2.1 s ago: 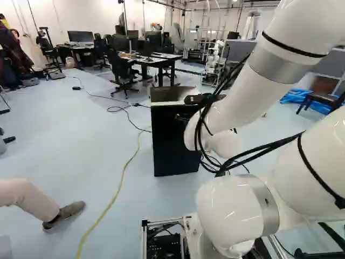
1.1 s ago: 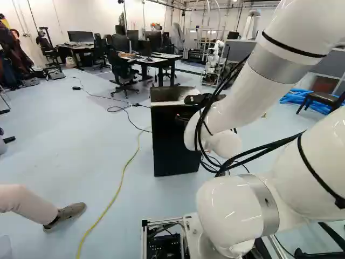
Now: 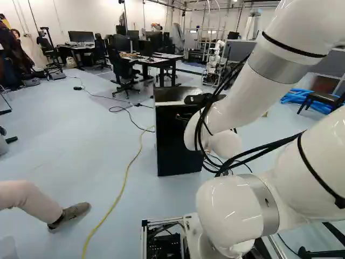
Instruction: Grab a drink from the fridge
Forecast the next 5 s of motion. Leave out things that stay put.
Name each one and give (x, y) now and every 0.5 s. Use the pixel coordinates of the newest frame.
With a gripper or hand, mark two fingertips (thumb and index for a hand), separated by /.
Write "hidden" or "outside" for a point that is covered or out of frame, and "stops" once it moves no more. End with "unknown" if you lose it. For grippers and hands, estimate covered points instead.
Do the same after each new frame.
robot's right gripper: (178, 116)/(202, 115) (176, 116)/(200, 115) (172, 115)/(195, 114) (167, 113)/(191, 113) (163, 111)/(187, 111) (160, 110)/(184, 112) (156, 109)/(180, 111) (153, 107)/(177, 110) (150, 112)/(174, 115) (147, 115)/(171, 118) (145, 117)/(168, 120)

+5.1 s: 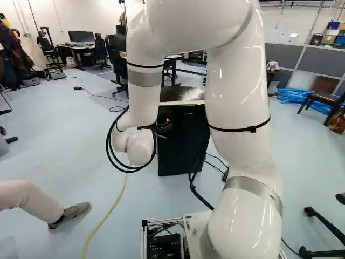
robot's right gripper: (145, 117)/(167, 121) (142, 116)/(164, 121) (142, 113)/(161, 120) (147, 111)/(164, 120) (150, 109)/(166, 120) (151, 108)/(167, 119) (151, 109)/(167, 118) (151, 111)/(168, 116) (152, 110)/(169, 115) (155, 110)/(171, 115) (158, 110)/(174, 115)

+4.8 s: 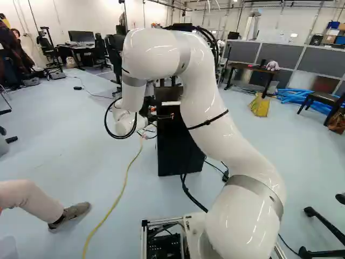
black mini fridge door: (183, 141) (183, 141) (184, 143) (184, 146) (186, 148) (188, 151) (192, 155) (198, 159) (205, 161) (213, 162) (221, 162)
robot's right gripper: (157, 110)/(173, 115) (159, 110)/(175, 115) (160, 111)/(177, 116) (163, 113)/(180, 118) (167, 116)/(185, 120) (171, 121)/(190, 124) (177, 127)/(198, 129) (186, 134)/(209, 135) (199, 140)/(225, 142) (216, 145)/(244, 149) (227, 144)/(254, 152)

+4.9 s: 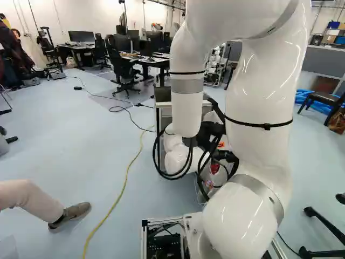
black mini fridge door: (219, 162) (225, 161) (231, 159) (234, 158) stops
robot's right gripper: (225, 145)/(253, 152) (236, 143)/(262, 154) (248, 141)/(271, 155) (260, 140)/(279, 156) (257, 142)/(280, 157) (238, 142)/(266, 151) (214, 140)/(240, 143) (193, 138)/(216, 137) (182, 139)/(202, 136) (177, 142)/(195, 136) (169, 146)/(186, 139)

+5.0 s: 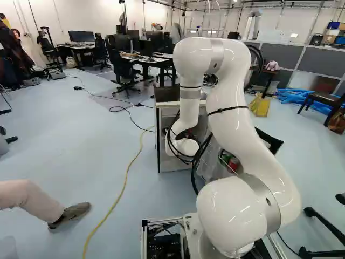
robot's right gripper: (169, 146)/(186, 139) (173, 145)/(190, 139) (177, 145)/(194, 140) (178, 147)/(194, 142) (178, 146)/(194, 140) (179, 144)/(195, 139) (177, 144)/(193, 138) (174, 143)/(190, 139) (171, 142)/(188, 141) stops

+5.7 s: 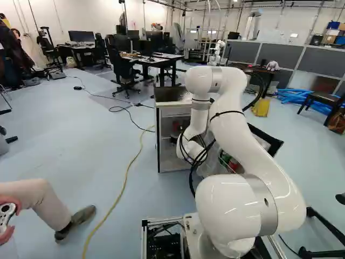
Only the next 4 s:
hand on the left: (0, 224)/(13, 227) (0, 223)/(15, 227) (23, 220)/(39, 224) (40, 225)/(55, 227) (47, 226)/(63, 226) (47, 224)/(63, 224) stops
hand on the right: (0, 212)/(18, 214) (1, 215)/(20, 214) (23, 215)/(40, 212) (42, 217)/(58, 215) (50, 217)/(65, 215) (50, 214)/(65, 213) stops
robot's right gripper: (172, 138)/(188, 138) (173, 137)/(189, 136) (172, 136)/(188, 135) (170, 135)/(185, 134) (168, 134)/(183, 133) (167, 132)/(182, 130) (167, 130)/(182, 129) (168, 129)/(183, 128) (169, 128)/(184, 127)

